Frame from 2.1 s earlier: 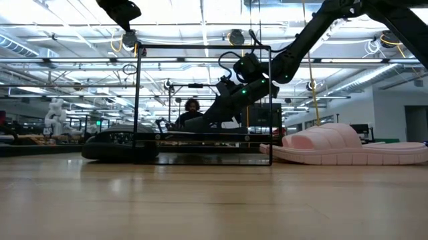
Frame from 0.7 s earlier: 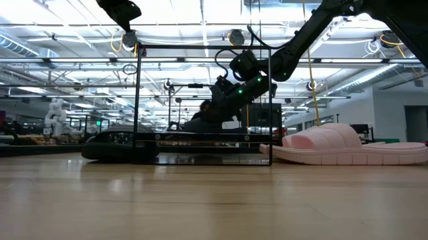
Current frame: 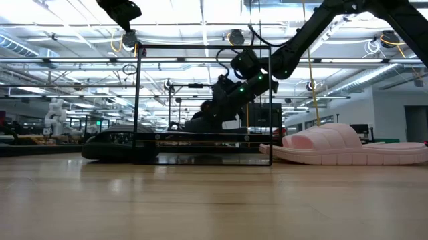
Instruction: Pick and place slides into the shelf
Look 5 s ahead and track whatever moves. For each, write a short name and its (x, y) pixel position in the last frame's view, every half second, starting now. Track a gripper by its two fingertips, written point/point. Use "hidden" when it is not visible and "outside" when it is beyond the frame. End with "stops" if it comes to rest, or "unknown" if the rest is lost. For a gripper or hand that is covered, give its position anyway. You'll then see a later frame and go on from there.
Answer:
robot's left gripper: (126, 28)/(128, 29) (127, 29)/(128, 30) (126, 29)/(127, 31) (122, 46)/(122, 46) (106, 75)/(106, 74) (96, 49)/(96, 47) (90, 72)/(90, 72) (95, 103)/(95, 105) (93, 113)/(93, 115) (88, 120)/(88, 122) (91, 115)/(89, 128)
robot's right gripper: (204, 117)/(211, 121) (208, 115)/(215, 119) (202, 65)/(204, 75) (203, 48)/(204, 52) (228, 40)/(230, 41) (237, 38)/(240, 39) (238, 40)/(241, 40) (238, 40)/(241, 41) (239, 40)/(241, 41) (239, 40)/(242, 43) (236, 36)/(240, 40)

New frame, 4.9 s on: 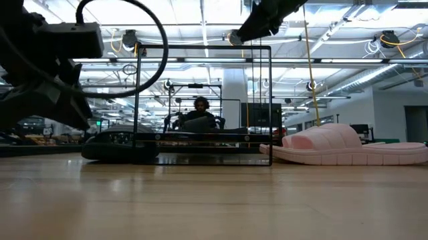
robot's left gripper: (91, 115)/(89, 126) (103, 120)/(103, 135) (112, 131)/(111, 145) (115, 125)/(115, 139) (114, 110)/(115, 122) (123, 110)/(125, 121) (118, 114)/(119, 125) (121, 117)/(122, 129) (118, 123)/(117, 135) (118, 126)/(119, 138) (118, 136)/(118, 136)
robot's right gripper: (237, 37)/(241, 41) (235, 33)/(239, 37) (235, 33)/(239, 38) (235, 33)/(239, 38) (235, 33)/(239, 38) (236, 34)/(239, 39) (237, 35)/(240, 40) (235, 49)/(239, 52) (231, 43)/(235, 47) (227, 34)/(230, 39) (226, 32)/(229, 36)

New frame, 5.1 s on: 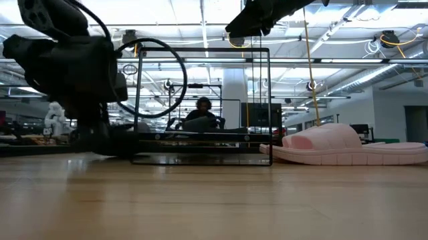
black slide sandal: (119, 141) (102, 107) (114, 72) (138, 44) (163, 16) (177, 4) (184, 3) (184, 4) (185, 6) (189, 7) (190, 9)
robot's left gripper: (111, 133)/(111, 134) (84, 91)/(84, 91) (102, 55)/(102, 55) (131, 1)/(131, 1) outside outside outside outside outside outside outside
robot's right gripper: (226, 32)/(229, 37) (225, 31)/(229, 36) (225, 31)/(229, 36) (226, 26)/(230, 30) outside outside outside outside outside outside outside/(204, 3)

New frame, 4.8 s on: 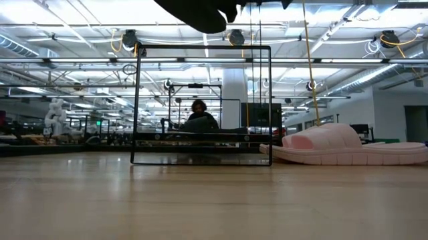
black slide sandal: (189, 9) (190, 10) (194, 9) (207, 19) (211, 48) (210, 75) (202, 91) (205, 101) (207, 111) (207, 118) (208, 120)
robot's right gripper: outside/(202, 0) outside/(203, 1) outside outside (203, 22)/(203, 23) (205, 58)/(205, 58) (194, 73)/(194, 73) (196, 93)/(196, 93) (196, 95)/(196, 95) (195, 105)/(196, 105) (197, 111)/(197, 111)

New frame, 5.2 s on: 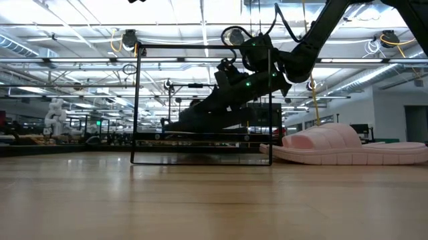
robot's right gripper: (197, 110)/(197, 110) (192, 113)/(192, 113) (197, 116)/(197, 116) (204, 122)/(204, 122) (205, 123)/(205, 123) (204, 121)/(206, 122) (203, 121)/(205, 122) (202, 121)/(205, 123) (201, 120)/(205, 123) (200, 119)/(206, 124) (202, 112)/(207, 117)

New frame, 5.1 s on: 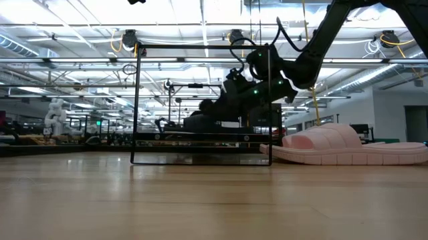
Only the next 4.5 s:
pink slide sandal: (321, 145) (321, 145) (321, 145) (320, 145) (318, 145) (317, 142) (317, 130) (301, 101) (252, 69) (220, 72)
robot's right gripper: (204, 114)/(209, 119) (207, 112)/(214, 116) (231, 89)/(236, 94) (292, 97)/(299, 103) (301, 128)/(314, 136) (288, 128)/(300, 139) (289, 129)/(290, 130) (284, 78)/(284, 78) (246, 52)/(246, 52) (204, 47)/(204, 47)

